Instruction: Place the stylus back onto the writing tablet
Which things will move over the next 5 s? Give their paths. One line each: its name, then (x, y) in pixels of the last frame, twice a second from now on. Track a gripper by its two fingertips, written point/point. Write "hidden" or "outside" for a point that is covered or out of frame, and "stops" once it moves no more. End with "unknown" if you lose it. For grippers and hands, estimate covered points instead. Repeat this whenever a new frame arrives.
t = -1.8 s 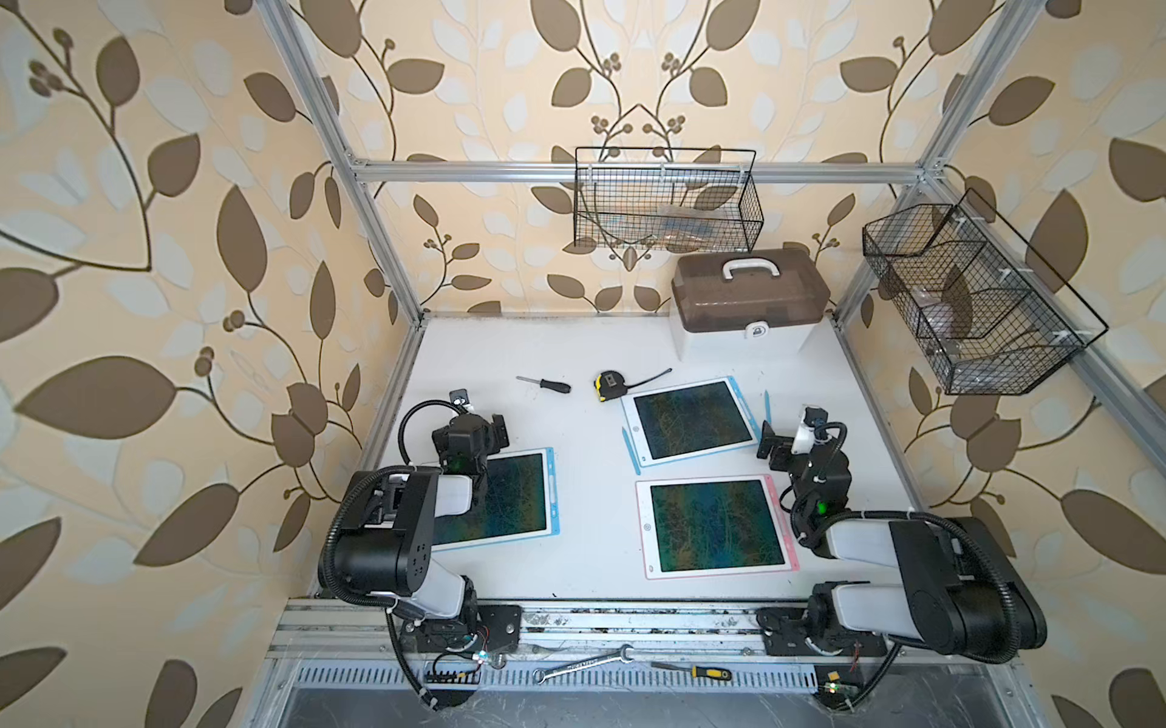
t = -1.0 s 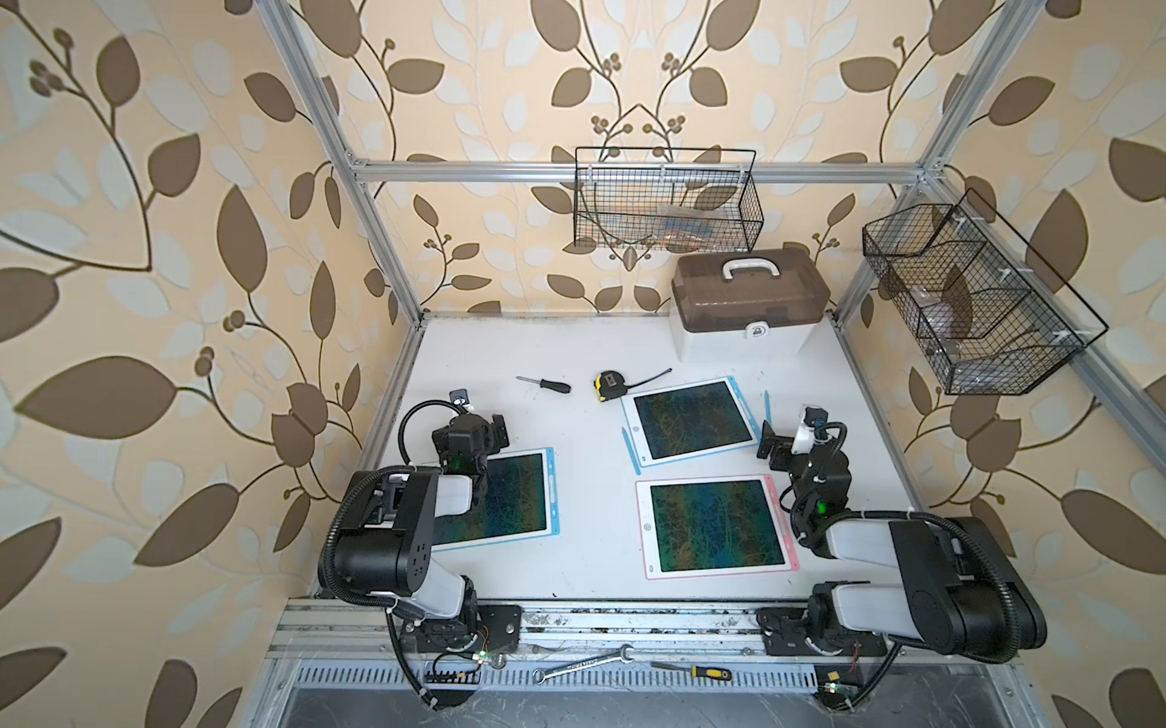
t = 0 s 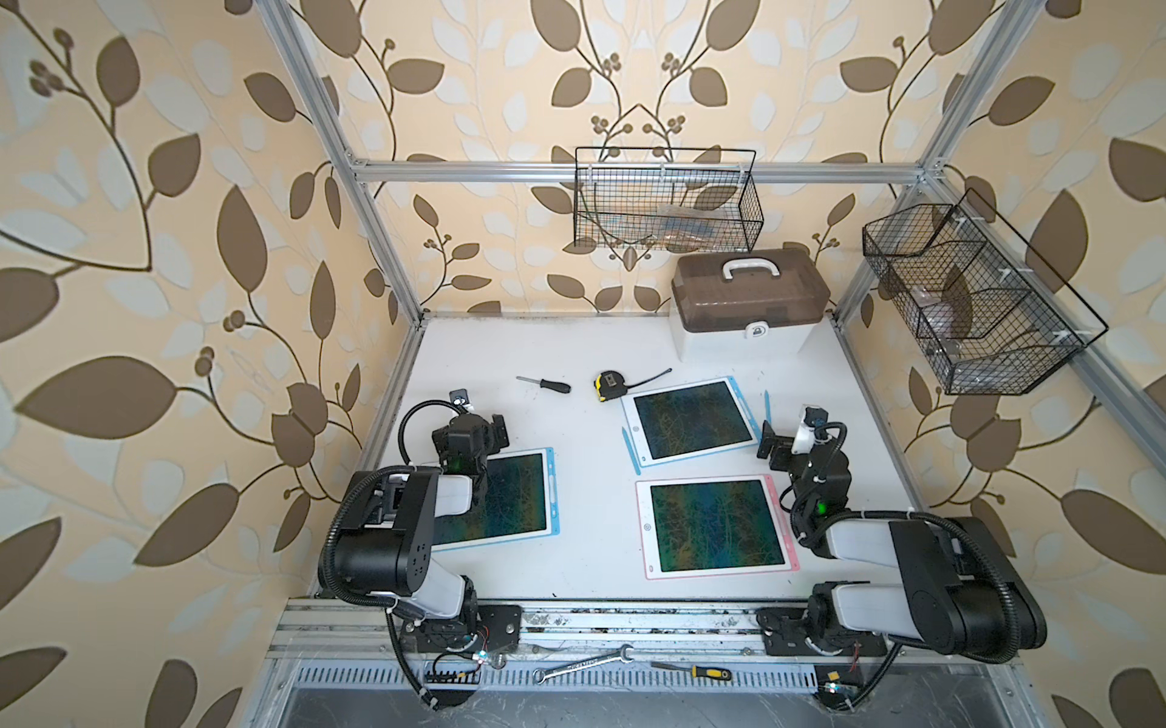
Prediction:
robot's left gripper: (449, 428)/(492, 418) (449, 428)/(492, 418) (449, 428)/(492, 418) (449, 428)/(492, 418) (449, 428)/(492, 418) (443, 409)/(488, 395) (493, 431)/(535, 412) (575, 447)/(611, 440) (600, 442)/(625, 436) (603, 439)/(624, 433) (611, 438)/(631, 432)
robot's right gripper: (766, 423)/(813, 427) (766, 423)/(813, 427) (766, 423)/(813, 427) (766, 423)/(813, 427) (766, 423)/(813, 427) (767, 396)/(819, 402) (728, 404)/(777, 414) (705, 441)/(751, 450) (708, 440)/(755, 446) (716, 431)/(763, 430) (723, 427)/(770, 425)

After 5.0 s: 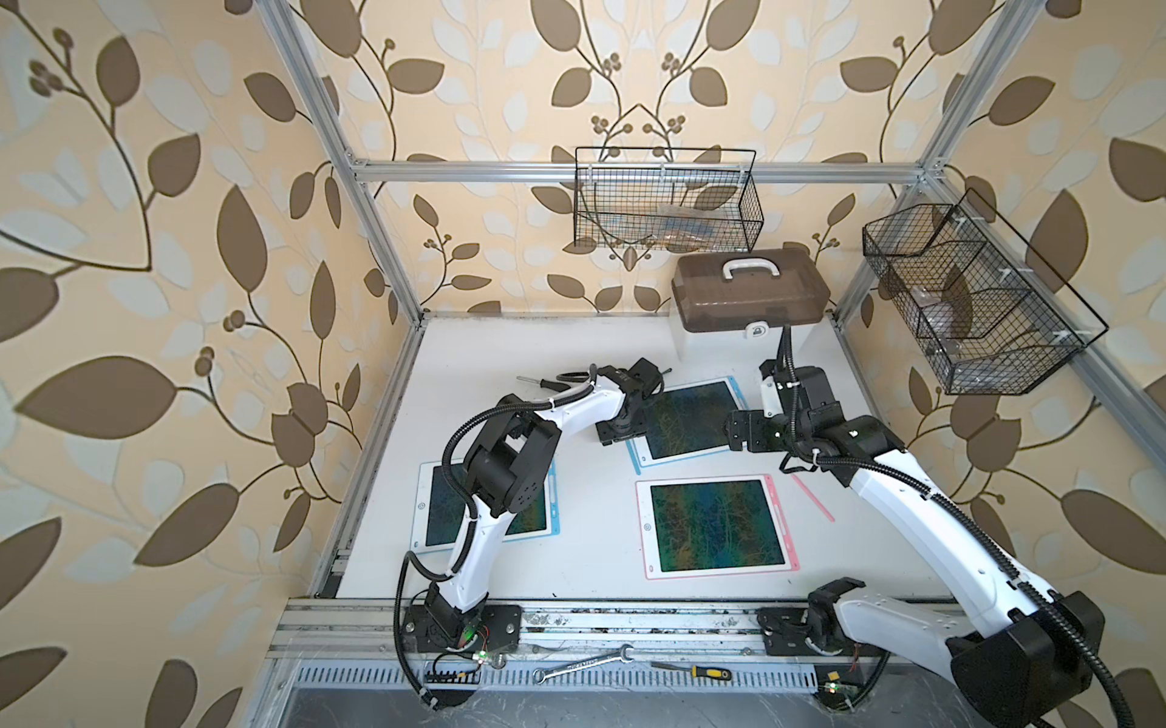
light blue stylus: (630, 451) (630, 451) (630, 452) (629, 454) (624, 461) (622, 465) (620, 467) stops
robot's left gripper: (611, 438)/(631, 432) (609, 438)/(628, 433) (612, 440)/(630, 436) (605, 446)/(622, 442) (599, 459)/(617, 455) (590, 463)/(619, 462) (615, 453)/(643, 465) (609, 456)/(636, 469) (606, 461)/(631, 474) (607, 466)/(627, 476) (603, 478)/(614, 484)

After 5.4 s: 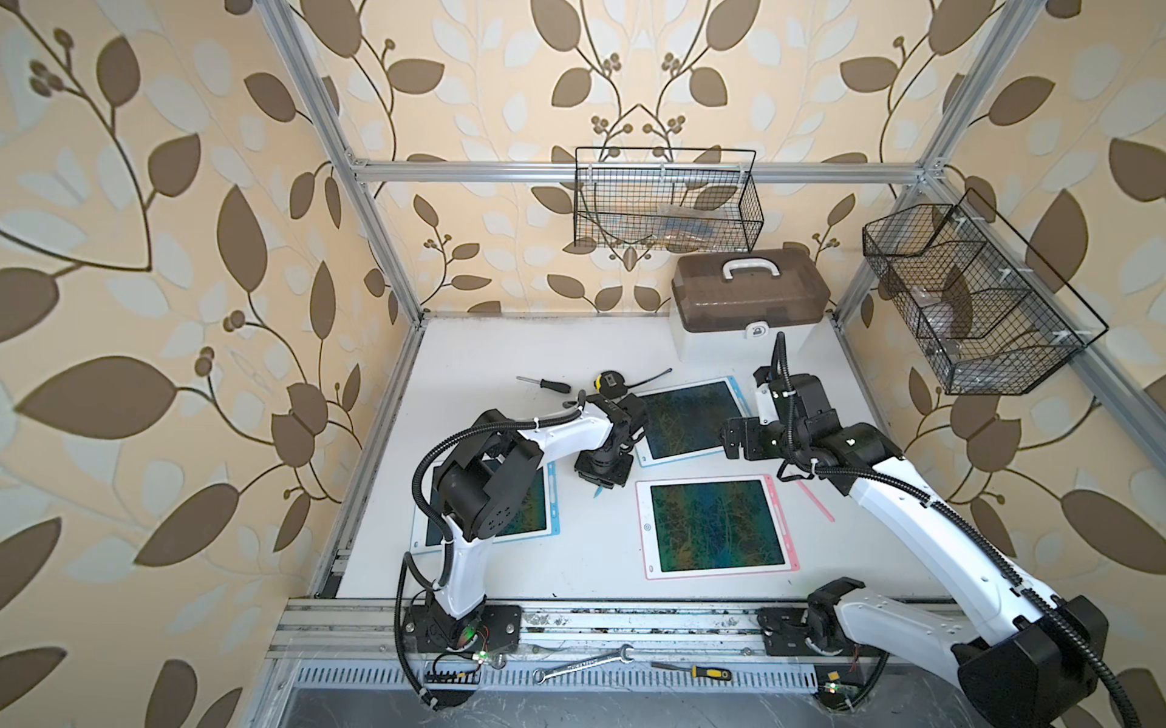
light blue stylus: (609, 473) (607, 482) (607, 486) (609, 485) (610, 484) (607, 484) (600, 485) (596, 488) (584, 485) (568, 483) (555, 482)
robot's left gripper: (602, 485)/(608, 487) (604, 494)/(608, 494) (600, 497)/(610, 497) (604, 488)/(613, 487) (605, 486)/(609, 486) (605, 486)/(608, 486) (598, 488)/(601, 488) (593, 490)/(597, 489) (580, 487)/(584, 486) (562, 486)/(566, 485) (548, 489)/(552, 488)
robot's right gripper: (719, 434)/(766, 430) (716, 437)/(763, 429) (700, 452)/(744, 436) (679, 473)/(716, 453) (674, 476)/(710, 454) stops

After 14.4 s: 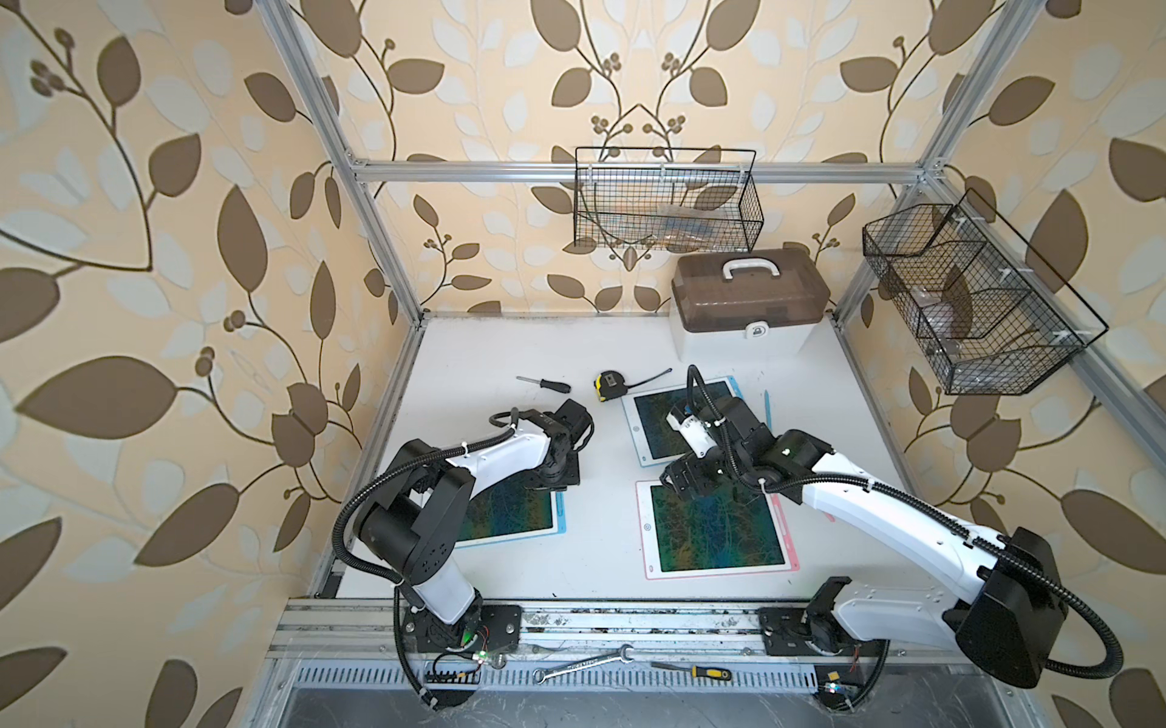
robot's left gripper: (553, 485)/(557, 485) (555, 486)/(556, 486) (554, 486)/(555, 486) (553, 484)/(557, 484) (557, 484)/(558, 484) (556, 485)/(557, 485) (556, 485)/(557, 485) (557, 485)/(558, 485) (555, 484)/(556, 483) (535, 455)/(550, 449) (534, 467)/(547, 461)
robot's right gripper: (662, 480)/(697, 456) (662, 480)/(697, 456) (662, 480)/(697, 456) (662, 480)/(697, 456) (662, 480)/(697, 456) (662, 480)/(697, 456) (662, 480)/(697, 456) (662, 480)/(696, 456) (658, 482)/(693, 457) (605, 466)/(639, 441) (577, 469)/(613, 452)

